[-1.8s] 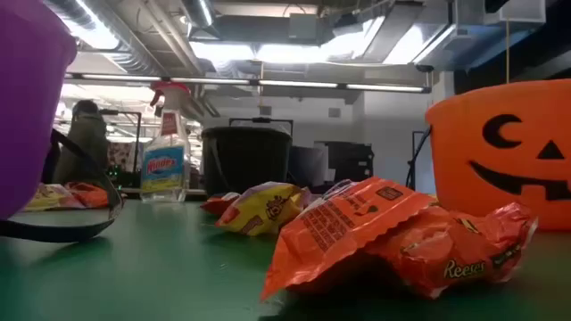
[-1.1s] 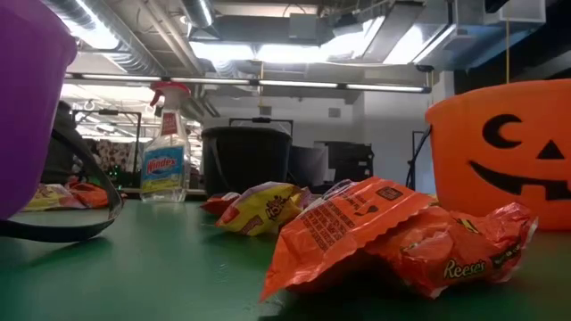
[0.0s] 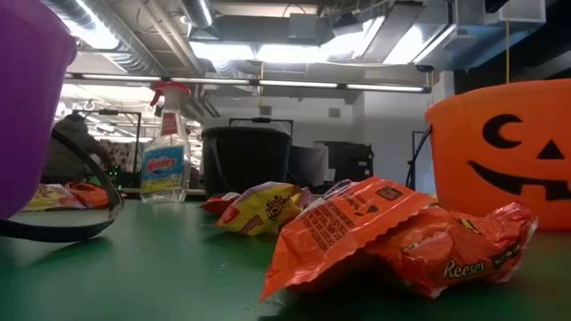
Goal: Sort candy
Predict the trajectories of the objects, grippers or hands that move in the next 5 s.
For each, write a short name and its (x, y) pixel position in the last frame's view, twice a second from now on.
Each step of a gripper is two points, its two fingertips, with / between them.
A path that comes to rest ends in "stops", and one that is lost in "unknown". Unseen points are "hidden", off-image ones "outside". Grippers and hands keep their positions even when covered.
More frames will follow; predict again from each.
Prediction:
robot's right gripper: outside outside outside outside outside outside outside (397, 70)/(397, 70) (402, 100)/(402, 99) (397, 115)/(398, 115) (395, 146)/(395, 145)

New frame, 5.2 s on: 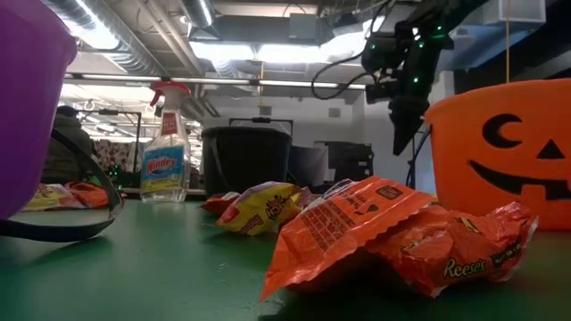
red candy bar: hidden hidden hidden hidden hidden hidden (346, 128) (326, 88) (297, 78) (267, 68) (265, 98)
robot's right gripper: (394, 156)/(394, 155) (391, 175)/(388, 173) (383, 181)/(379, 179) (392, 199)/(385, 196) (394, 211)/(386, 207) (385, 207)/(385, 207) (344, 148)/(343, 149) (331, 18)/(330, 20) (308, 11)/(306, 13) (263, 63)/(264, 65) (260, 92)/(262, 96)

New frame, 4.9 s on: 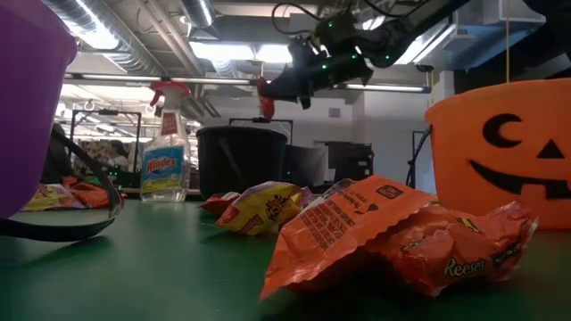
robot's right gripper: (260, 91)/(261, 94) (260, 94)/(263, 99) (322, 107)/(323, 109) (370, 129)/(371, 130) (386, 159)/(388, 160) (397, 181)/(398, 180) (387, 181)/(388, 180) (388, 192)/(389, 191) (394, 205)/(394, 203) (392, 206)/(392, 205) (397, 191)/(397, 191)

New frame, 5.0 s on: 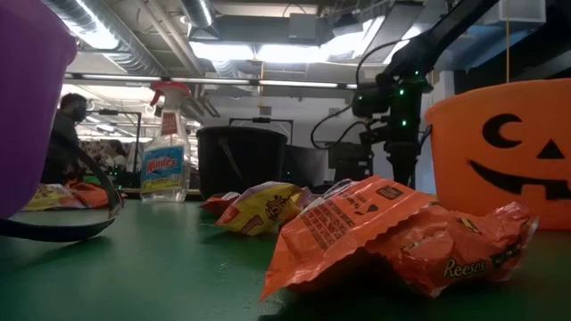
red candy bar: hidden hidden hidden hidden hidden (397, 173) (344, 101) (280, 74) (256, 98) hidden hidden
robot's right gripper: (397, 191)/(397, 191) (385, 169)/(385, 169) (393, 199)/(394, 197) (398, 210)/(398, 208) (397, 208)/(397, 207) (390, 174)/(390, 174) (335, 96)/(335, 96) (275, 69)/(275, 69) (251, 94)/(251, 94) (252, 94)/(253, 97) (297, 101)/(297, 106)

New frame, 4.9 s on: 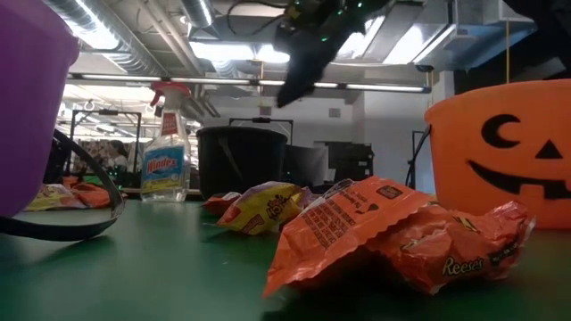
orange candy packet: (223, 205) (223, 205) (223, 205) (223, 205) (223, 205) (223, 205) (223, 205) (223, 205) (223, 205) (223, 204) (245, 165)
robot's left gripper: outside outside (215, 27)/(212, 21) (233, 109)/(228, 101) (234, 137)/(221, 132) (240, 162)/(224, 161) (246, 177)/(225, 184) (244, 179)/(221, 196) (242, 202)/(220, 220) (232, 204)/(221, 213) (235, 171)/(235, 171)
robot's right gripper: (278, 100)/(278, 105) (333, 72)/(332, 76) (357, 66)/(358, 69) (362, 54)/(364, 57) (350, 63)/(354, 67) (348, 65)/(353, 70) (345, 63)/(350, 67) (345, 62)/(350, 67) (345, 61)/(349, 67) (344, 61)/(349, 67) (345, 56)/(349, 63)

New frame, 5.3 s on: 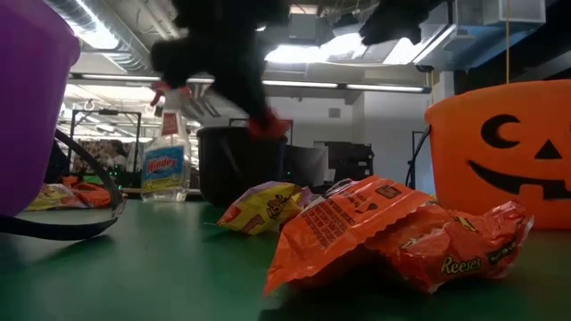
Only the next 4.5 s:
orange candy packet: (269, 127) (351, 37) (385, 2) (377, 4) hidden hidden hidden (318, 2) stops
robot's left gripper: (272, 121)/(272, 121) (353, 32)/(353, 32) outside outside outside outside outside outside outside outside
robot's right gripper: (360, 35)/(363, 43) outside (423, 1)/(419, 16) outside outside outside outside outside outside outside

